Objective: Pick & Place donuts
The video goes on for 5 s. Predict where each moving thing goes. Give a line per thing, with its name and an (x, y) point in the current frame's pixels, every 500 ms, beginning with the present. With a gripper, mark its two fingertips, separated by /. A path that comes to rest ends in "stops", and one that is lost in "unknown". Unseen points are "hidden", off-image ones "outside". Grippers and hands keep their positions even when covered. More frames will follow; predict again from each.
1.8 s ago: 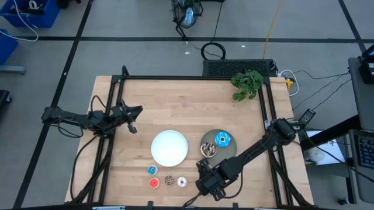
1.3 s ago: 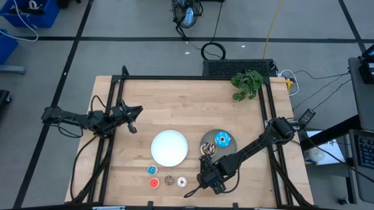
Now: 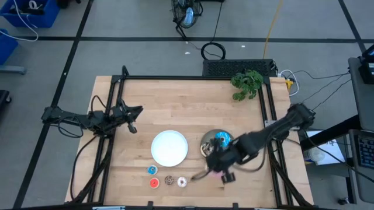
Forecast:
large pink donut: (218, 169) (221, 162) (225, 155) stops
robot's left gripper: (143, 106)/(144, 108) (143, 106)/(144, 108) (143, 106)/(144, 108) (143, 106)/(144, 108) (143, 106)/(144, 108) (143, 106)/(144, 108) (143, 106)/(144, 108) (143, 106)/(144, 108) (143, 107)/(144, 109) (143, 107)/(144, 108) (137, 98)/(138, 99)
robot's right gripper: (212, 164)/(212, 164) (223, 151)/(223, 151) (224, 152)/(224, 152) (224, 152)/(224, 151) (223, 155)/(223, 150) (224, 155)/(224, 149) (222, 154)/(222, 149) (220, 149)/(219, 144) (230, 130)/(230, 129) (234, 129)/(234, 129) (233, 128)/(233, 128)

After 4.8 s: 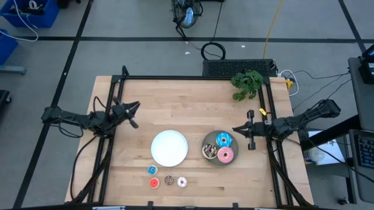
small red donut: (154, 183) (154, 183) (154, 183) (154, 183) hidden hidden hidden hidden hidden hidden (161, 169)
robot's left gripper: (140, 101)/(141, 103) (138, 100)/(140, 101) (148, 113)/(148, 115) (157, 152)/(157, 155) (154, 173)/(154, 182) (156, 181)/(157, 191) (155, 183)/(156, 193) (155, 184)/(156, 193) (158, 181)/(158, 188) (156, 188)/(156, 189) (162, 170)/(162, 170)
robot's right gripper: (234, 128)/(234, 128) (235, 138)/(235, 138) (235, 134)/(235, 134) (234, 129)/(234, 129) stops

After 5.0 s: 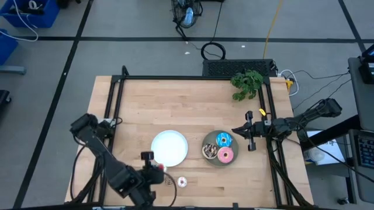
small red donut: (161, 169) hidden hidden hidden hidden hidden (170, 139) stops
robot's left gripper: (162, 170)/(162, 170) (168, 144)/(168, 144) (169, 134)/(169, 134) (171, 138)/(171, 139) (170, 141)/(171, 144) (170, 138)/(172, 146) (163, 150)/(164, 157) (156, 172)/(156, 172) (156, 172)/(155, 179) (152, 170)/(152, 177) (155, 171)/(155, 177)

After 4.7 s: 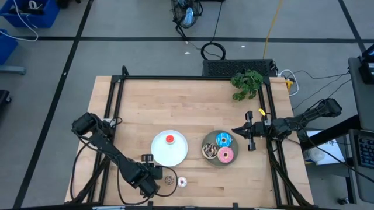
robot's left gripper: (154, 171)/(154, 177) (155, 170)/(155, 177) (153, 169)/(153, 176) (154, 170)/(154, 176) (152, 175)/(152, 176) (153, 164)/(152, 165) (157, 156)/(157, 157) (161, 152)/(160, 152) (161, 151)/(161, 154) (163, 147)/(163, 156) (162, 153)/(162, 156)

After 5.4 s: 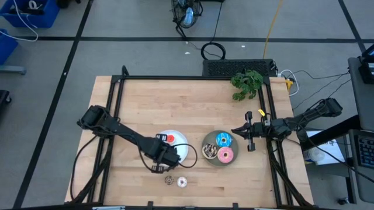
robot's left gripper: (163, 151)/(162, 156) (166, 151)/(164, 160) (161, 150)/(160, 155) (165, 161)/(165, 162) (162, 170)/(162, 171) (164, 171)/(164, 171) (169, 171)/(169, 173) (171, 170)/(171, 171) (173, 168)/(173, 168) (175, 181)/(175, 182) (171, 184)/(171, 191)

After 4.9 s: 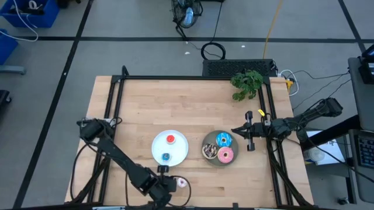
small chocolate donut: hidden hidden hidden hidden hidden hidden (160, 163) (158, 145) hidden hidden hidden
robot's left gripper: (172, 185)/(171, 191) (171, 182)/(170, 189) (171, 182)/(170, 189) (171, 182)/(171, 189) (172, 182)/(171, 186) (169, 185)/(169, 186) (162, 166)/(162, 167) (160, 147)/(160, 148) (163, 147)/(163, 147) (164, 145)/(164, 151) (164, 145)/(165, 151)

